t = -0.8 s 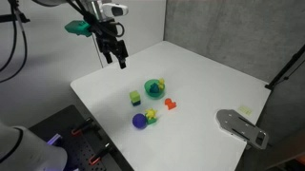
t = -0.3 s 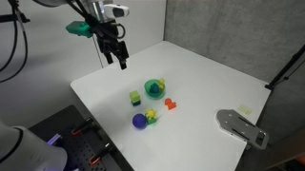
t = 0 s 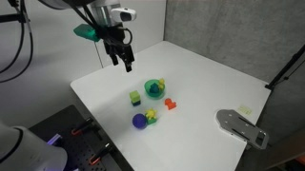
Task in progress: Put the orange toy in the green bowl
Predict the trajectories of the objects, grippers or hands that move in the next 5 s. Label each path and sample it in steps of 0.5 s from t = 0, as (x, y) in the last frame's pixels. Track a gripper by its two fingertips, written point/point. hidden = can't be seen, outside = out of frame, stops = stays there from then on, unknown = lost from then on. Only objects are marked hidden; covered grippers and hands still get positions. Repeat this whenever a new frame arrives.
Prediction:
orange toy: (170, 104) (170, 104) (170, 104) (170, 104) (170, 104) (170, 104) (170, 104) (171, 104) (175, 95) (167, 83) (155, 79)
gripper: (128, 72)/(116, 66) (144, 77)/(133, 69) (159, 87)/(149, 77) (168, 95)/(159, 85) (176, 102)/(168, 92) (178, 108)/(171, 99) (176, 110)/(171, 103) (174, 105)/(173, 104) (179, 96)/(178, 95) (171, 82)/(170, 80) (157, 79)/(156, 78)

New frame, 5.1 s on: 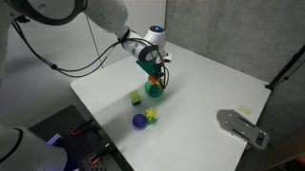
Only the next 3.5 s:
orange toy: (153, 79) (150, 84) (149, 87) stops
gripper: (156, 79)/(155, 78) (152, 83)/(150, 82) (153, 86)/(149, 81) (155, 86)/(147, 78) (157, 80)/(148, 72) (155, 73)/(145, 66) (148, 67)/(136, 60) (142, 60)/(129, 54)

